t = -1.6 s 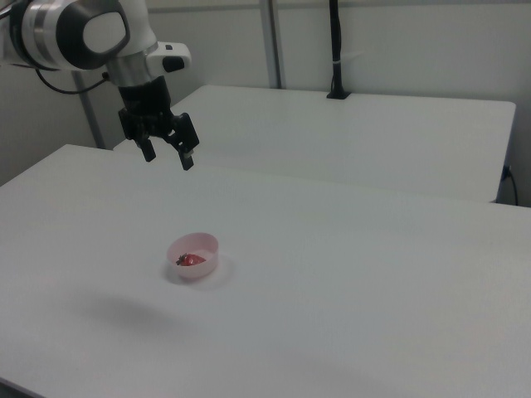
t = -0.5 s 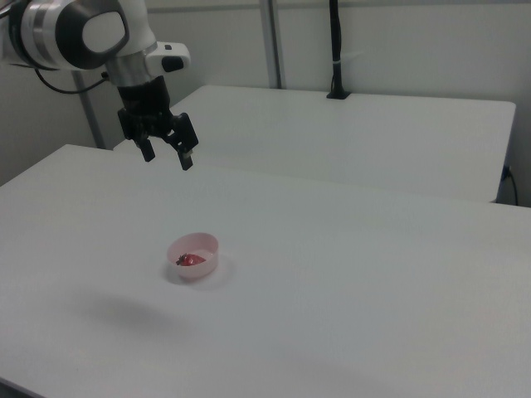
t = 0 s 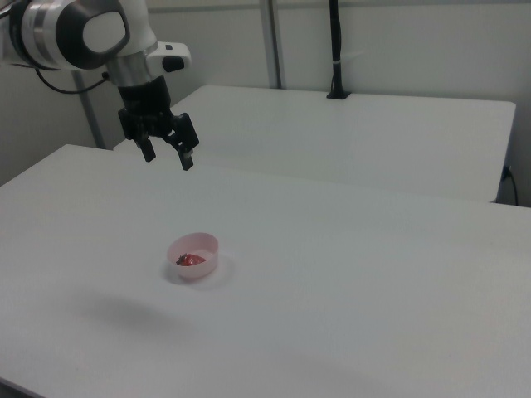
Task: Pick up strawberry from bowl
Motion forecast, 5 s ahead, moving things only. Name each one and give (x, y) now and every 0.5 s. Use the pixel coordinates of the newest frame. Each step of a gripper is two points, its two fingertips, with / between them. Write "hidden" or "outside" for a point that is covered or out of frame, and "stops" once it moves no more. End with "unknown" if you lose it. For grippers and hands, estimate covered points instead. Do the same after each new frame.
gripper: (188, 168)/(154, 161) (200, 184)/(160, 186) (212, 238)/(180, 239) (207, 247)/(182, 241) (205, 259)/(183, 251) (198, 261)/(180, 255) (194, 252)/(186, 250) (195, 251)/(187, 248) (200, 256)/(179, 247) (196, 263)/(180, 256) (193, 255)/(185, 252)

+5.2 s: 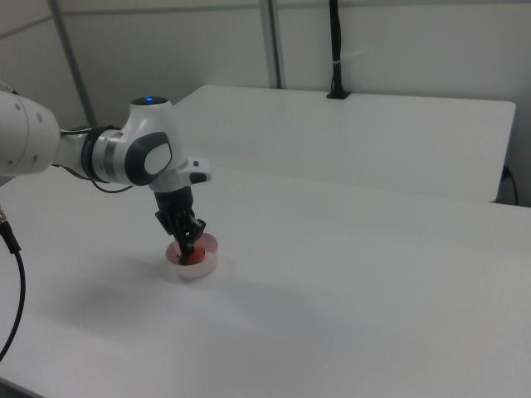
red strawberry: (193, 257) (195, 255) (198, 253) (201, 251) (205, 248) (209, 246) (211, 247) (212, 248) (214, 249) (214, 251) (214, 254)
pink bowl: (192, 255) (193, 255) (193, 254) (196, 252) (201, 249) (206, 246) (208, 247) (209, 248) stops
gripper: (191, 254)/(187, 252) (195, 260)/(183, 255) (198, 269)/(181, 262) (192, 268)/(189, 266) (196, 264)/(194, 263) (208, 260)/(203, 257) (223, 263)/(206, 254) (226, 254)/(217, 249) (230, 257)/(214, 247) (225, 257)/(216, 251) (225, 257)/(216, 251)

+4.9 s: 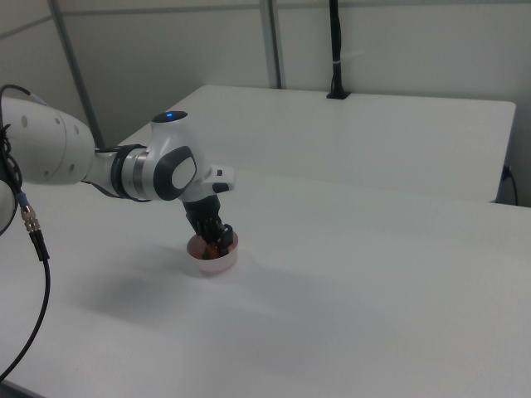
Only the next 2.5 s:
red strawberry: (213, 252) (215, 259) (216, 267) (221, 288) (227, 308) (231, 325)
gripper: (225, 257)/(216, 251) (219, 238)/(209, 233) (230, 273)/(215, 270) (237, 315)/(221, 312) (246, 297)/(213, 288) (209, 202)/(177, 194)

